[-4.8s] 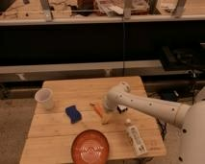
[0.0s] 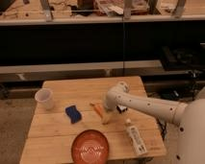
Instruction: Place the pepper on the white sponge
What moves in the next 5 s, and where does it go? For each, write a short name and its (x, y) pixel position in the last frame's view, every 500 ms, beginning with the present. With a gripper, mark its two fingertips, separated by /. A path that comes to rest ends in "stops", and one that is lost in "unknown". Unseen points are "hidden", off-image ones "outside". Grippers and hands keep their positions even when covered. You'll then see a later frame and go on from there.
orange pepper: (98, 110) (98, 110) (98, 110) (97, 111) (97, 108) (94, 104) (88, 105) (84, 106) (81, 107) (77, 108) (75, 109)
robot's right gripper: (103, 119)/(102, 100) (103, 119)/(102, 100) (103, 114)/(102, 105) (103, 110)/(103, 109) (103, 107)/(103, 106) (100, 103)/(100, 102) (94, 103)/(94, 102) (89, 103)/(89, 102) (86, 104)/(86, 103) (82, 105)/(82, 104) (79, 107)/(78, 106)

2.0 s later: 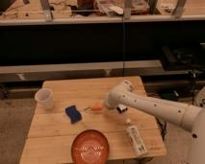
orange pepper: (97, 108) (94, 104) (88, 105) (84, 106) (81, 107) (77, 108) (75, 109) (72, 111) (70, 113) (69, 114) (69, 114)
robot's right gripper: (103, 107)/(103, 106) (100, 103)/(100, 102) (94, 103)/(94, 102) (89, 103)/(89, 102) (86, 104)/(86, 103) (82, 105)/(82, 104) (79, 107)/(78, 106) (77, 108)/(76, 107) (75, 109)/(74, 108) (75, 112)/(72, 107) (78, 117)/(70, 102)

